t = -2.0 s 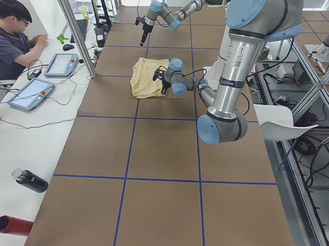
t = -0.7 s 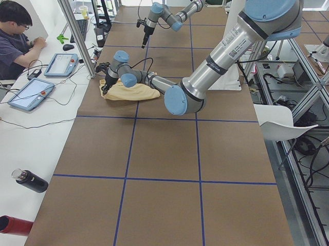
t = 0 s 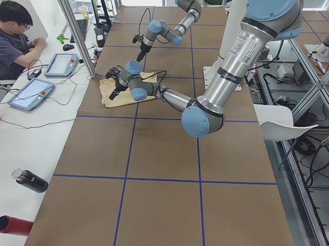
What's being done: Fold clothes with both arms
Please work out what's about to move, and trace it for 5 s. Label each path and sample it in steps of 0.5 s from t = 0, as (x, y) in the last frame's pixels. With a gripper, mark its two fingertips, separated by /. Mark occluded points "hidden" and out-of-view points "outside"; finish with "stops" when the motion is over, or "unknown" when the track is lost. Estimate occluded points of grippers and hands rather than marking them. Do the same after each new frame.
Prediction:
pale yellow shirt: (127, 90) (127, 90) (127, 90) (132, 86) (138, 82) (144, 79) (145, 77) stops
robot's left gripper: (111, 99)/(119, 92) (115, 99)/(122, 90) (116, 99)/(123, 90) (116, 99)/(123, 90) (116, 99)/(123, 90) (117, 99)/(124, 90) stops
robot's right gripper: (138, 64)/(141, 59) (140, 72)/(142, 69) (142, 74)/(143, 72) (143, 74)/(143, 74) (146, 71)/(146, 71) (158, 62)/(158, 62) (162, 59)/(163, 57) (155, 55)/(157, 49) (151, 53)/(153, 48) (152, 55)/(151, 48) (150, 68)/(149, 58)

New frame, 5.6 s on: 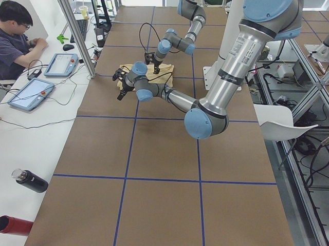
robot's right gripper: (154, 73)/(152, 63) (157, 74)/(155, 64) (157, 71)/(156, 65) (157, 67)/(157, 64) (157, 65)/(157, 65) (158, 68)/(157, 66) (160, 73)/(159, 70) (161, 72)/(160, 70) (159, 68)/(159, 68) (163, 58)/(163, 58) (162, 57)/(162, 56)

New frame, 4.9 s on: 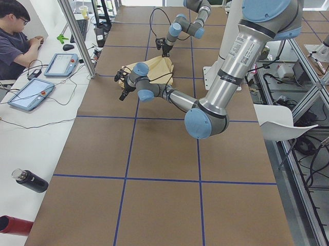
robot's left gripper: (121, 100)/(127, 90) (124, 96)/(129, 87) (146, 89)/(148, 78) (168, 90)/(168, 80) (171, 87)/(171, 81) (171, 87)/(171, 81) (171, 88)/(171, 81) (170, 86)/(170, 83) (170, 84)/(170, 83) stops
robot's right gripper: (163, 57)/(163, 57) (156, 58)/(155, 53) (154, 58)/(154, 53) (156, 57)/(157, 52) (157, 56)/(157, 52) (157, 57)/(157, 52) (157, 57)/(157, 52) (157, 57)/(157, 52) (157, 58)/(158, 53) (161, 61)/(164, 57) (167, 65)/(171, 63)

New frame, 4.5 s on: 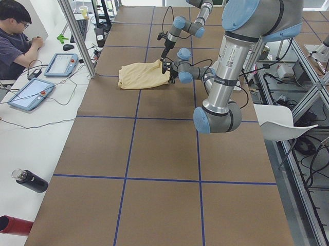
pale yellow shirt: (145, 75) (145, 75) (145, 75) (145, 75) (145, 75) (145, 75) (146, 73) (152, 74) (157, 75) (162, 75) (160, 76)
robot's left gripper: (169, 82)/(169, 82) (169, 82)/(169, 82) (169, 82)/(169, 82) (169, 82)/(169, 82) (169, 82)/(169, 82) (169, 82)/(169, 81) (171, 76)/(171, 76) (184, 68)/(184, 67) (181, 67)/(181, 67) (159, 74)/(159, 74) (148, 80)/(148, 79)
robot's right gripper: (161, 61)/(164, 57) (167, 65)/(171, 62) (171, 68)/(175, 65) (170, 69)/(172, 68) (168, 68)/(170, 67) (167, 66)/(167, 66) (167, 60)/(167, 60) (185, 50)/(185, 50) (173, 50)/(173, 50) (157, 57)/(157, 57) (153, 61)/(153, 61)

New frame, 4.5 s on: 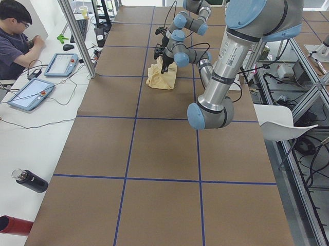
robot's left gripper: (160, 74)/(160, 74) (148, 80)/(148, 79) (140, 82)/(142, 76) (137, 83)/(142, 75) (136, 90)/(145, 83) (125, 116)/(138, 108) (131, 155)/(141, 141) (144, 174)/(152, 157) (151, 174)/(158, 157) (152, 177)/(159, 159) (152, 178)/(159, 161)
robot's right gripper: (157, 57)/(157, 57) (153, 61)/(153, 61) (147, 59)/(150, 56) (145, 44)/(148, 39) (149, 19)/(149, 14) (158, 3)/outside (173, 2)/outside stops

